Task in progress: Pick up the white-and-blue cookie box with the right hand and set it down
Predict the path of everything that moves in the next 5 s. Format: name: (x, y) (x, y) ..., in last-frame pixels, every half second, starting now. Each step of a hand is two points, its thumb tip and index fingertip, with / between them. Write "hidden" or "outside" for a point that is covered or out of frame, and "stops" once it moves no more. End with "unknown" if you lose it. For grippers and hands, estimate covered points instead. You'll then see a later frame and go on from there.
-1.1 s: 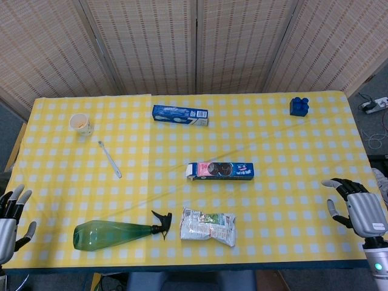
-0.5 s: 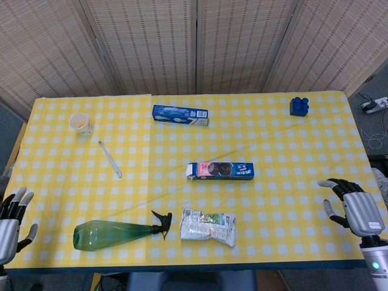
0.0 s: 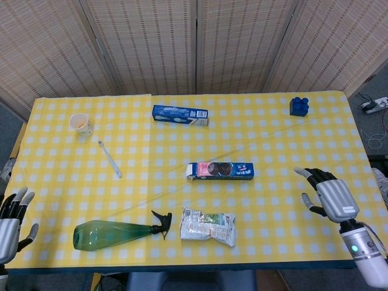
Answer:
blue, pink and white cookie box: (221, 171) (221, 171) (221, 171) (221, 171) (221, 170) (218, 156) (230, 156) (240, 152) (243, 151) (247, 152) (241, 129)
right robot hand: (304, 194)/(295, 169) (270, 185)/(258, 154) (254, 181)/(242, 152) (249, 180)/(240, 155) (247, 178)/(241, 158) (247, 162)/(239, 141) (257, 157)/(247, 137) (262, 151)/(252, 133) (264, 150)/(254, 133) (266, 150)/(255, 131) (264, 128)/(253, 109)

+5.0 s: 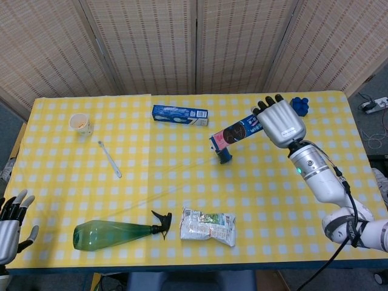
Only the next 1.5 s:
blue, pink and white cookie box: (241, 129) (216, 151) (214, 173) (219, 178)
small dark blue snack packet: (221, 152) (216, 144) stops
right robot hand: (264, 128)/(253, 109) (244, 149)/(233, 129) (241, 173)/(230, 148) (255, 175)/(245, 143)

